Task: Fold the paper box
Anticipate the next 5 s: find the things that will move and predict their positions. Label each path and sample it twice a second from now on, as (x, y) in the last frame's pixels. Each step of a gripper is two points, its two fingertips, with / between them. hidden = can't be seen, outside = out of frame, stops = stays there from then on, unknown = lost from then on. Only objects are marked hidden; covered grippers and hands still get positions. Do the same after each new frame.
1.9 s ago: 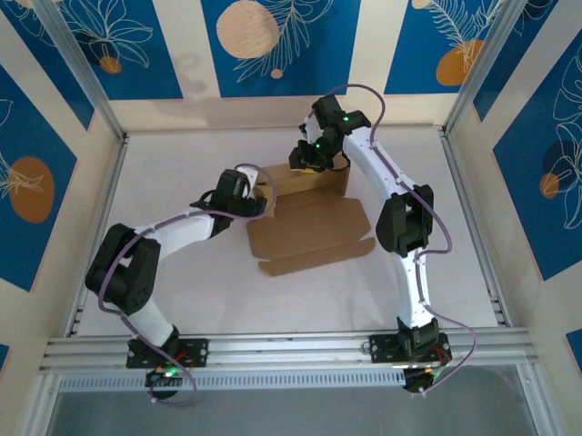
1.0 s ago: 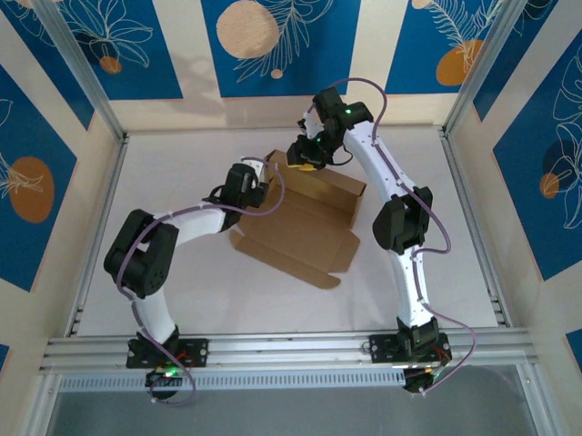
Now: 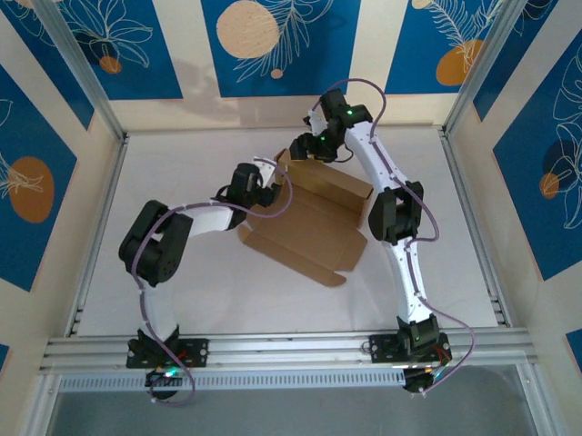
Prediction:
brown cardboard box: (307, 216) (277, 212) (248, 209) (241, 206) (258, 226) (275, 247) (278, 247) (275, 246) (270, 253) (269, 257) (273, 257)
robot's left gripper: (258, 175)/(277, 184) (261, 169)/(279, 181) (259, 152)/(280, 165) (267, 167)/(282, 175) (283, 186)/(298, 191) (283, 200)/(301, 203) (268, 189)/(290, 200) (232, 152)/(256, 157) (225, 149)/(248, 151) (196, 147)/(224, 147) (193, 148)/(221, 149)
robot's right gripper: (292, 159)/(309, 161) (287, 167)/(298, 171) (283, 168)/(293, 174) (279, 177)/(292, 184) (288, 180)/(303, 187) (293, 193)/(304, 196) (291, 191)/(301, 193) (291, 189)/(305, 191) (282, 199)/(308, 192) (281, 197)/(308, 188) (289, 211)/(309, 198)

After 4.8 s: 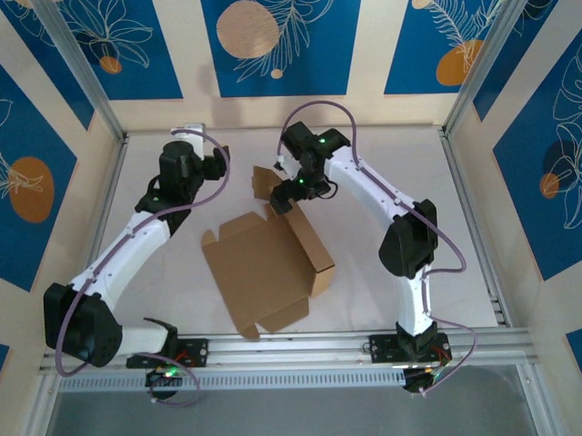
brown cardboard box: (268, 259) (281, 255) (289, 253) (289, 253) (289, 253) (290, 254) (292, 253) (296, 248) (303, 251) (302, 248) (307, 241)
robot's left gripper: (193, 146)/(220, 147) (195, 150)/(222, 151) (198, 154)/(224, 155) (216, 154)/(239, 158) (242, 135)/(259, 136) (267, 141)/(280, 142) (269, 167)/(279, 169) (250, 173)/(263, 174) (260, 173)/(275, 174) (258, 170)/(273, 171) (221, 147)/(245, 152)
robot's right gripper: (282, 210)/(308, 197) (291, 211)/(306, 194) (294, 204)/(300, 181) (292, 194)/(300, 172) (326, 215)/(335, 212) (340, 279)/(344, 279) (354, 245)/(358, 245) (343, 197)/(358, 199) (296, 199)/(309, 215) (285, 198)/(288, 204) (299, 189)/(299, 189)

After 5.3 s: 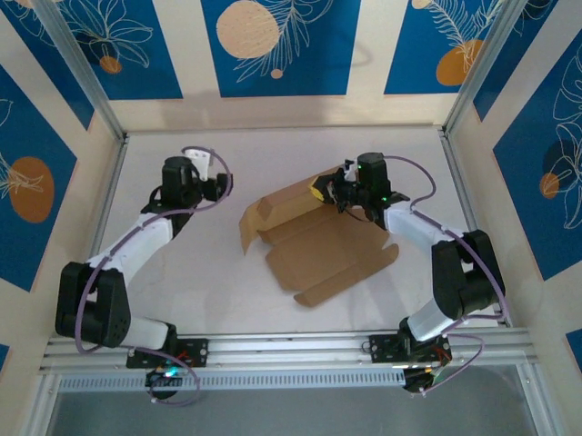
brown cardboard box: (321, 234) (329, 233) (328, 232) (328, 230) (322, 229) (317, 235) (316, 240) stops
robot's left gripper: (207, 171)/(229, 175) (236, 214)/(256, 222) (231, 219)/(253, 229) (249, 215)/(268, 228) (257, 210)/(278, 224) (260, 202)/(276, 211) (264, 198)/(273, 203) (274, 198)/(280, 202) (277, 196)/(283, 199) (272, 193)/(284, 199) (262, 191)/(276, 198)
robot's right gripper: (310, 186)/(310, 187) (315, 183)/(315, 184) (315, 181)/(315, 181) (311, 181)/(312, 182) (306, 182)/(306, 182) (304, 185)/(304, 186) (302, 193)/(310, 209) (301, 182)/(302, 183) (293, 199)/(293, 199) stops

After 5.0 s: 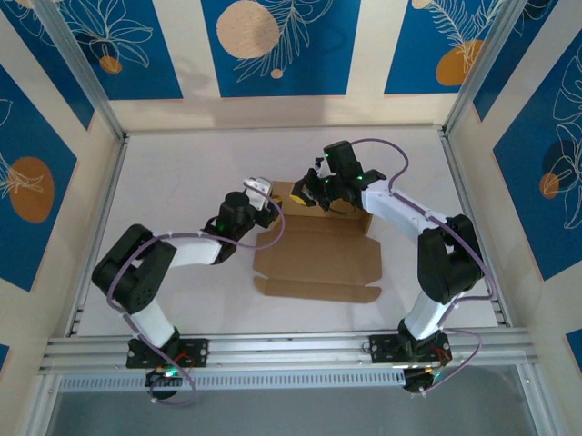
brown cardboard box: (318, 243) (317, 242) (316, 242) (315, 242) (310, 245) (306, 250) (305, 251) (305, 248) stops
robot's left gripper: (263, 190)/(278, 197) (263, 192)/(275, 198) (269, 192)/(277, 196) (265, 200)/(275, 205) (271, 196)/(276, 198) (274, 197)/(276, 198) (277, 192)/(279, 193) (276, 184)/(278, 185) (273, 188)/(281, 191) (260, 189)/(273, 195) (263, 191)/(273, 195)
robot's right gripper: (292, 195)/(292, 195) (291, 194)/(291, 194) (290, 194)/(291, 195) (289, 194)/(290, 195) (288, 194)/(289, 195) (299, 181)/(307, 189) (306, 190)/(312, 194) (294, 196)/(298, 200) (303, 175)/(313, 183) (311, 170)/(319, 175) (299, 175)/(307, 179)

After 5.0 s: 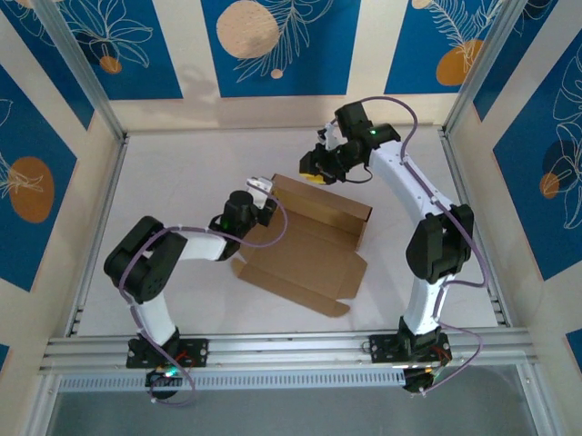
brown cardboard box: (305, 245) (301, 242) (296, 243) (295, 241) (300, 244) (301, 245) (302, 243) (308, 228) (321, 206) (323, 207) (329, 208)
robot's left gripper: (264, 191)/(273, 195) (271, 189)/(271, 189) (274, 190)/(274, 190) (273, 186)/(273, 186) (267, 183)/(278, 187) (246, 178)/(273, 188) (213, 178)/(244, 183) (212, 190)/(243, 197) (208, 187)/(238, 192) (207, 203)/(236, 208) (200, 203)/(230, 204)
robot's right gripper: (298, 175)/(307, 179) (298, 172)/(308, 177) (295, 188)/(302, 194) (288, 188)/(293, 192) (295, 182)/(305, 190) (316, 159)/(327, 160) (311, 195)/(319, 195) (328, 178)/(336, 180) (344, 182)/(366, 189) (339, 194)/(355, 198) (348, 217)/(359, 232)

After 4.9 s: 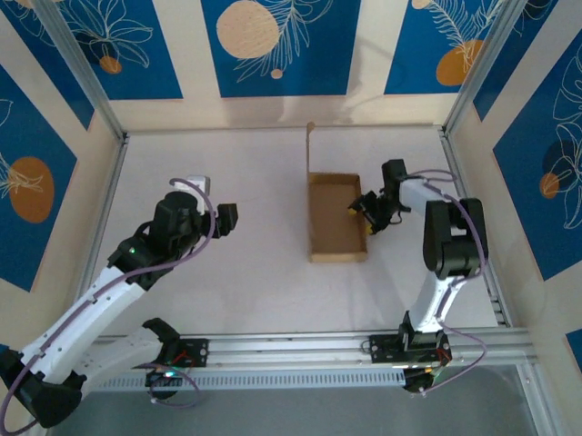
brown cardboard box: (335, 209) (306, 205) (306, 205) (305, 205) (310, 197) (310, 197) (310, 197) (310, 197) (307, 194) (304, 192) (299, 200)
robot's left gripper: (201, 203)/(230, 205) (194, 203)/(226, 203) (194, 203)/(227, 205) (194, 204)/(225, 206) (193, 203)/(225, 204) (204, 173)/(235, 174) (225, 158)/(249, 168) (244, 154)/(258, 162) (249, 152)/(254, 154) (259, 158)/(261, 159) (254, 171)/(257, 172)
robot's right gripper: (351, 214)/(362, 227) (321, 234)/(341, 250) (346, 197)/(375, 205) (349, 212)/(363, 219) (349, 220)/(367, 232) (365, 186)/(390, 193) (360, 184)/(388, 178) (356, 178)/(378, 172) (358, 175)/(367, 173) (350, 176)/(358, 175) (347, 184)/(354, 183)

